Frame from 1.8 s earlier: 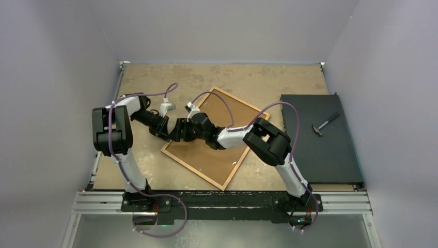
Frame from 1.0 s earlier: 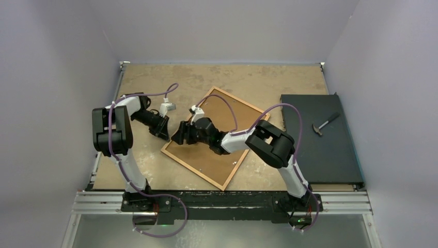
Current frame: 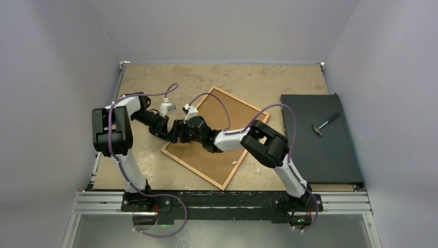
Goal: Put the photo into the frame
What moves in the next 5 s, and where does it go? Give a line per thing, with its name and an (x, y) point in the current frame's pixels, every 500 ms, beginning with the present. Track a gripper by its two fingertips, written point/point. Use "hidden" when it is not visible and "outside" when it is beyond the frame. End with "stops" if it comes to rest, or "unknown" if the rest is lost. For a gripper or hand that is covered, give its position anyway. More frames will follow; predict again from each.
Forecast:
robot's left gripper: (169, 140)/(170, 140) (169, 140)/(169, 140) (167, 136)/(169, 138) (168, 141)/(169, 141) (174, 151)/(176, 153) (169, 112)/(175, 117) (178, 114)/(182, 115) (185, 117)/(189, 118) stops
robot's right gripper: (167, 136)/(177, 134) (172, 129)/(187, 126) (226, 138)/(242, 142) (237, 144)/(253, 150) (239, 132)/(256, 137) (227, 106)/(244, 112) (200, 109)/(214, 112) (194, 110)/(205, 114) (192, 108)/(201, 111) stops

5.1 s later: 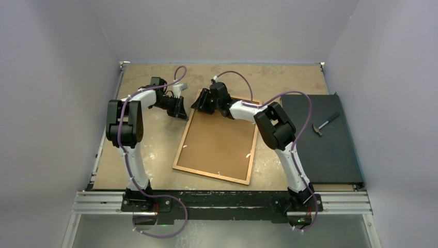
robot's left gripper: (188, 119)/(188, 119) (188, 119)/(188, 119) (188, 119)/(188, 119) (188, 119)/(188, 119) (188, 119)/(188, 119) (188, 119)/(188, 119) (188, 119)/(188, 119) (184, 118)/(184, 119) (184, 126)/(185, 127) (184, 133)/(184, 134) (186, 143)/(186, 144)
robot's right gripper: (193, 107)/(199, 109) (192, 105)/(197, 108) (192, 105)/(198, 108) (196, 100)/(203, 103) (193, 104)/(199, 107) (192, 105)/(199, 107) (190, 104)/(196, 107) (202, 90)/(213, 94) (234, 89)/(247, 97) (247, 100)/(262, 108) (238, 96)/(252, 103)

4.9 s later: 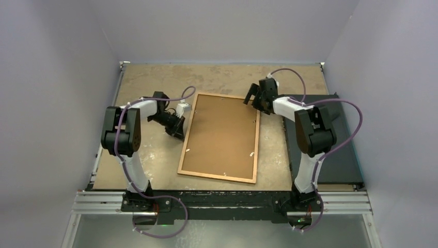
robot's left gripper: (185, 139)/(185, 140) (187, 157)/(187, 158) (180, 139)/(182, 142) (163, 112)/(165, 112) (166, 123)/(167, 123) (167, 139)/(168, 139) (164, 133)/(165, 135) (170, 137)/(171, 138) stops
robot's right gripper: (244, 103)/(259, 109) (206, 90)/(220, 94) (202, 93)/(216, 96) (217, 105)/(234, 108) (243, 143)/(259, 149) (246, 154)/(263, 161) (235, 124)/(252, 130) (188, 124)/(202, 124) (176, 124)/(187, 124) (171, 128)/(181, 128) (170, 131)/(180, 131)

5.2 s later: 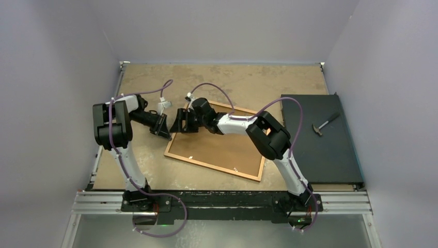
wooden picture frame: (220, 138) (220, 138) (220, 138) (220, 138) (220, 138) (220, 138) (220, 138) (226, 141) (219, 132) (206, 128) (199, 125)
robot's left gripper: (171, 138)/(172, 139) (171, 138)/(172, 138) (171, 138)/(172, 138) (171, 138)/(172, 138) (171, 138)/(171, 138) (158, 125)/(163, 128) (151, 118)/(158, 123) (152, 118)/(159, 126) (157, 122)/(160, 141) (170, 119)/(167, 133) (168, 123)/(166, 127)
robot's right gripper: (171, 131)/(181, 131) (172, 129)/(182, 129) (171, 129)/(181, 129) (170, 129)/(179, 129) (167, 128)/(178, 129) (191, 138)/(205, 129) (207, 171)/(214, 161) (209, 165)/(209, 164) (196, 145)/(196, 145) (180, 139)/(180, 139) (176, 136)/(186, 123)

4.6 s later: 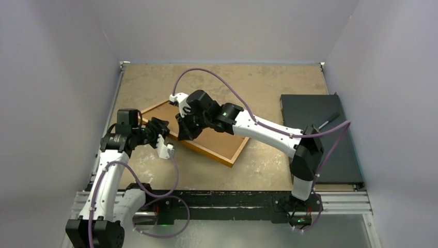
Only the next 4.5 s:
wooden picture frame: (202, 128) (198, 124) (195, 122) (193, 119) (197, 106) (227, 80) (223, 103) (219, 122) (219, 125) (219, 126)
robot's left gripper: (169, 123)/(167, 131) (167, 121)/(166, 126) (168, 114)/(168, 119) (168, 112)/(168, 117) (156, 81)/(166, 104) (142, 78)/(157, 95) (146, 95)/(160, 107) (145, 113)/(161, 120) (145, 117)/(162, 121) (151, 114)/(169, 116)
robot's right gripper: (180, 137)/(180, 137) (183, 136)/(194, 121) (193, 141)/(202, 123) (198, 127)/(202, 121) (193, 113)/(196, 109) (234, 63)/(238, 64) (242, 96)/(245, 98) (241, 121)/(244, 123) (242, 120)/(254, 125) (272, 103)/(289, 110)

